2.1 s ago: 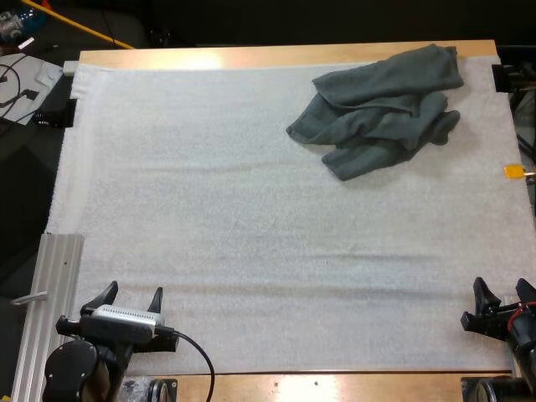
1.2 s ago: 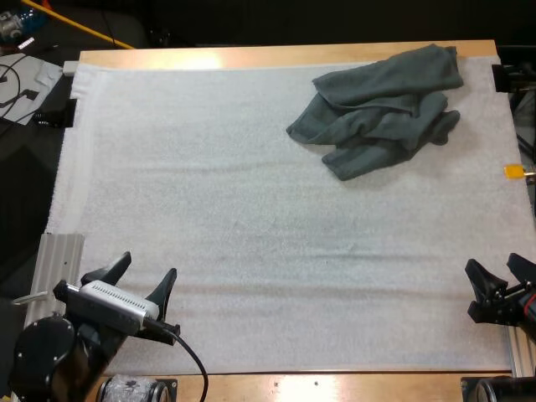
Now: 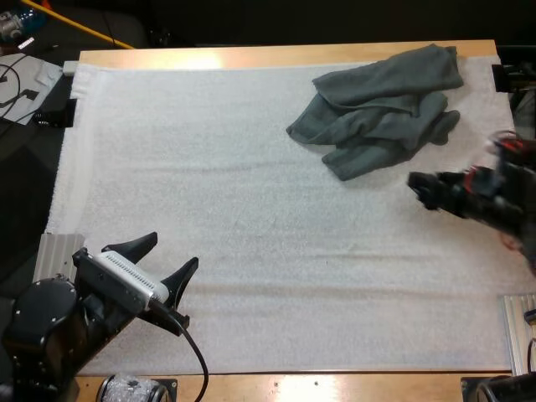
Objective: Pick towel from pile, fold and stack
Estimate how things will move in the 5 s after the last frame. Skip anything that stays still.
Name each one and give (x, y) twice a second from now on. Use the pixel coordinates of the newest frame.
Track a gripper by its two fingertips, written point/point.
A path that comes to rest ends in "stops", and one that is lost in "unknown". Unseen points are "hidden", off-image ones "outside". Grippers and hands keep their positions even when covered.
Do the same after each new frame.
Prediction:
dark gray towel: (390, 137) (390, 137) (390, 137) (390, 138) (390, 139) (390, 141) (389, 204) (330, 251) (318, 263) (316, 243) (317, 242)
left gripper: (155, 233)/(197, 258) (157, 234)/(198, 260) (157, 238)/(198, 263) (159, 239)/(199, 264) (160, 240)/(200, 265) (162, 240)/(201, 265) (163, 241)/(203, 267) (165, 244)/(204, 270) stops
right gripper: (410, 182)/(420, 173) (375, 166)/(385, 152) (359, 162)/(370, 147) (366, 149)/(374, 138) (372, 136)/(378, 128) (379, 123)/(382, 118) (388, 178)/(390, 173) (334, 238)/(337, 233) (302, 224)/(306, 219) (289, 188)/(295, 181) (293, 215)/(310, 197)

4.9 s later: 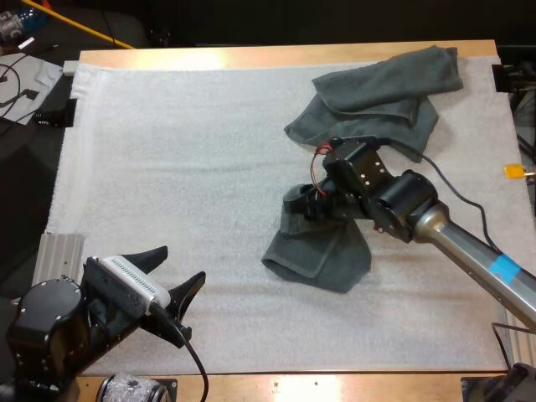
dark gray towel: (317, 242) (317, 242) (317, 242) (317, 241) (315, 238) (312, 226) (301, 208) (309, 219) (319, 241) (312, 236) (311, 234)
left gripper: (166, 246)/(204, 272) (167, 253)/(204, 278) (167, 262)/(204, 286) (167, 272)/(204, 295) (169, 276)/(205, 299) stops
right gripper: (291, 205)/(307, 188) (303, 255)/(319, 236) (303, 272)/(318, 256) (300, 280)/(315, 267) (305, 273)/(312, 266) (311, 250)/(314, 246) (305, 210)/(309, 206) (314, 214)/(317, 210) (316, 221)/(320, 217) (298, 191)/(301, 187) (294, 193)/(303, 178)

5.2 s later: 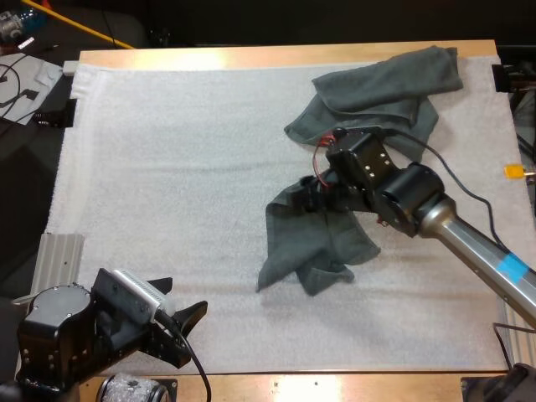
dark gray towel: (312, 235) (312, 235) (312, 235) (312, 235) (312, 235) (318, 237) (326, 242) (333, 247) (337, 250) stops
left gripper: (172, 278)/(207, 301) (172, 282)/(207, 305) (172, 286)/(206, 308) (172, 287)/(206, 310) (172, 288)/(206, 310) (179, 289)/(211, 313) (205, 287)/(232, 311) (240, 282)/(260, 306) (264, 276)/(280, 298) (271, 270)/(288, 288) (273, 278)/(278, 283)
right gripper: (294, 198)/(307, 178) (318, 225)/(331, 207) (342, 251)/(355, 236) (352, 255)/(365, 240) (358, 244)/(365, 235) (375, 244)/(379, 240) (388, 253)/(392, 249) (393, 264)/(397, 260) (396, 271)/(399, 266) stops

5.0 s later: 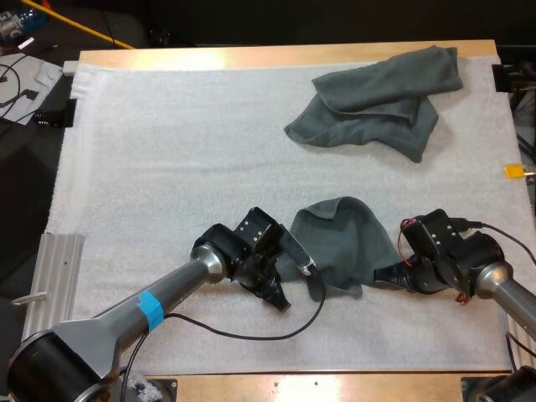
dark gray towel: (337, 250) (332, 262) (327, 266) (327, 275) (316, 265) (303, 240) (296, 224) (297, 229) (298, 232) (297, 265) (296, 299)
left gripper: (273, 278)/(278, 283) (265, 268)/(269, 273) (253, 259)/(257, 264) (240, 261)/(244, 266) (245, 236)/(248, 242) (245, 203)/(248, 209) (238, 185)/(241, 190) (234, 191)/(236, 196) (226, 205)/(229, 210) (225, 231)/(228, 236) (224, 258)/(228, 263)
right gripper: (395, 271)/(399, 266) (404, 261)/(407, 256) (411, 255)/(414, 250) (421, 264)/(424, 259) (402, 253)/(405, 248) (377, 228)/(381, 223) (368, 214)/(371, 209) (375, 234)/(379, 229) (375, 232)/(378, 227) (373, 259)/(377, 254) (372, 286)/(375, 281)

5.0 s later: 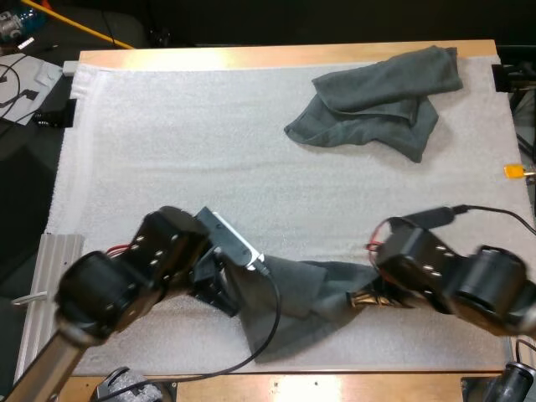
dark gray towel: (296, 299) (291, 267) (286, 235) stops
left gripper: (224, 258)/(228, 263) (224, 225)/(227, 230) (224, 192)/(227, 197) (225, 185)/(229, 196) (221, 183)/(230, 204) (210, 206)/(218, 229) (203, 242)/(205, 266) (208, 263)/(208, 286) (209, 264)/(209, 286) (212, 265)/(210, 288) (213, 267)/(211, 290)
right gripper: (372, 286)/(375, 281) (361, 241)/(365, 236) (351, 196)/(354, 192) (348, 198)/(353, 186) (348, 206)/(357, 185) (360, 218)/(368, 198) (373, 237)/(381, 218) (363, 252)/(374, 235) (361, 240)/(373, 222) (359, 223)/(366, 209) (365, 210)/(368, 204)

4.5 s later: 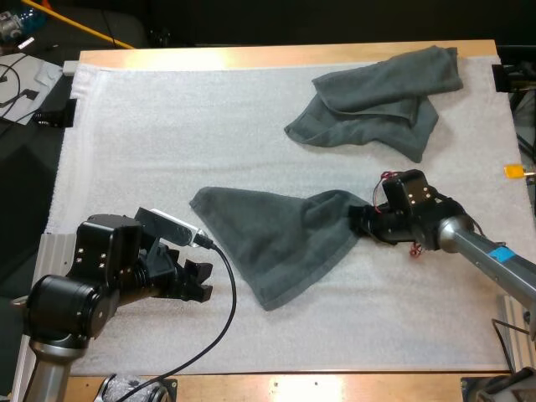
dark gray towel: (282, 235) (284, 234) (289, 236) (294, 239) (295, 240) (295, 240) (296, 240) (301, 241) stops
left gripper: (212, 265)/(210, 288) (213, 267)/(211, 290) (231, 268)/(236, 287) (258, 272)/(264, 291) (269, 278)/(274, 293) (276, 285)/(280, 294) (279, 286)/(283, 291) (276, 280)/(280, 285) (276, 278)/(282, 288) (287, 285)/(296, 298) (292, 296)/(298, 301)
right gripper: (359, 223)/(366, 209) (365, 210)/(368, 204) (375, 216)/(378, 211) (380, 222)/(383, 217) (381, 224)/(384, 219) (382, 225)/(384, 220) (384, 225)/(386, 220) (389, 224)/(391, 219) (391, 227)/(394, 222) stops

